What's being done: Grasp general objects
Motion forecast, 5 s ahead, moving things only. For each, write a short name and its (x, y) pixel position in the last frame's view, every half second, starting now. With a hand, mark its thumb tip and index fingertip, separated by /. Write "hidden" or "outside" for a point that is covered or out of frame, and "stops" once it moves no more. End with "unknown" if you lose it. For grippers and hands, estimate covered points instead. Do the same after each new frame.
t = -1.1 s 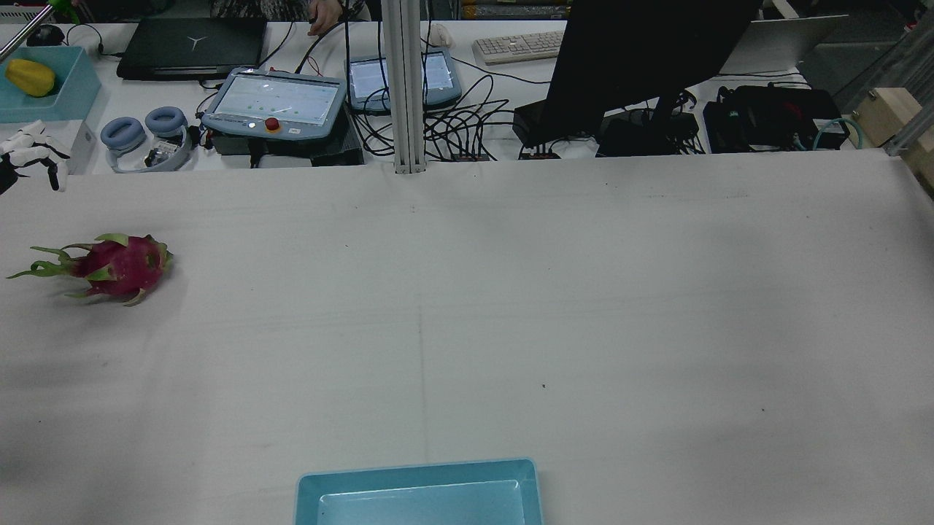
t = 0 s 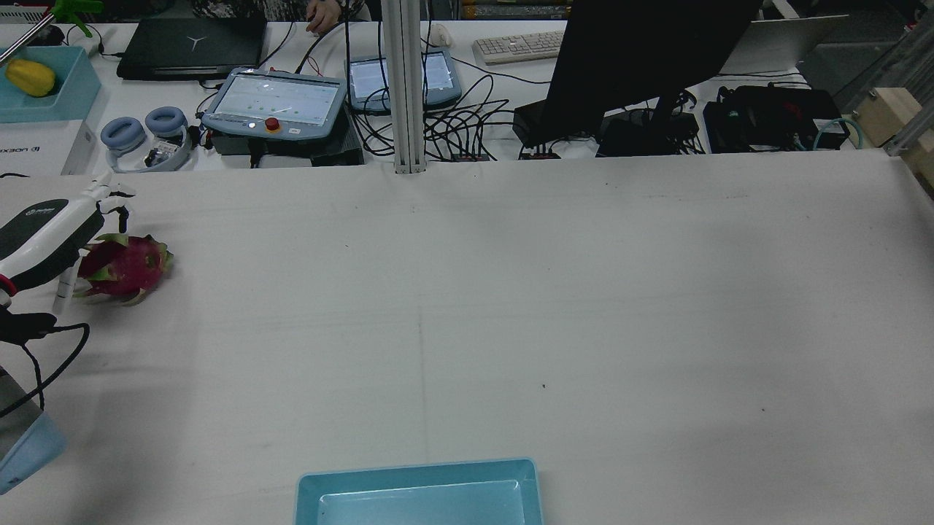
pink dragon fruit with green leaves: (114, 268) (114, 268) (114, 268) (114, 268) (114, 268) (114, 266) (115, 265) (114, 269) (112, 272) (138, 272) (194, 279)
white five-fingered robot hand: (57, 314)/(123, 232) (64, 315)/(148, 226) (73, 321)/(154, 233) (85, 328)/(154, 247) (91, 329)/(155, 251) (96, 328)/(154, 253) (97, 326)/(150, 258) (96, 325)/(144, 260) (95, 324)/(138, 261) (109, 323)/(160, 258) (144, 330)/(212, 261)

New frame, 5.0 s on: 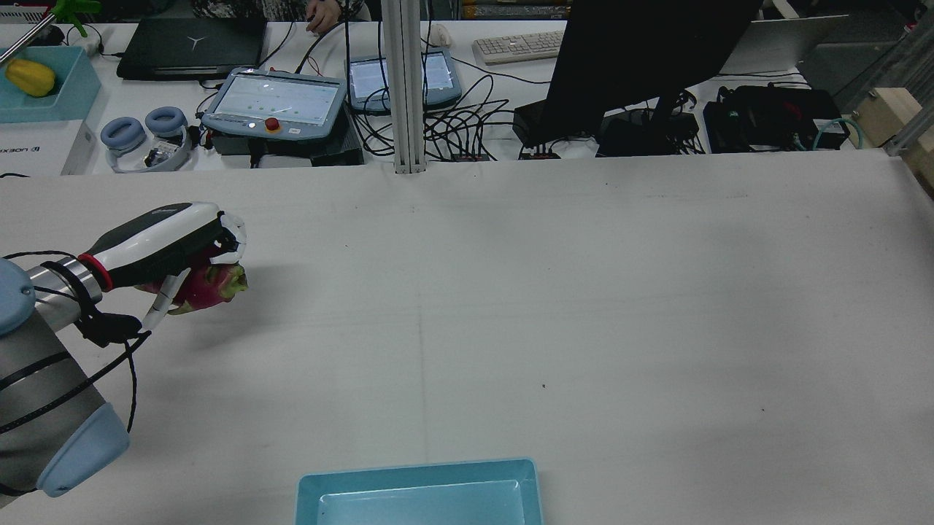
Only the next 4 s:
pink dragon fruit with green leaves: (194, 279) (318, 344) (407, 433) (462, 513) (438, 524) hidden hidden (390, 519) (390, 519)
white five-fingered robot hand: (144, 330)/(212, 261) (248, 376)/(333, 322) (327, 451)/(436, 419) (377, 517)/(515, 514) outside outside outside (315, 524)/(430, 510) (251, 400)/(346, 360)

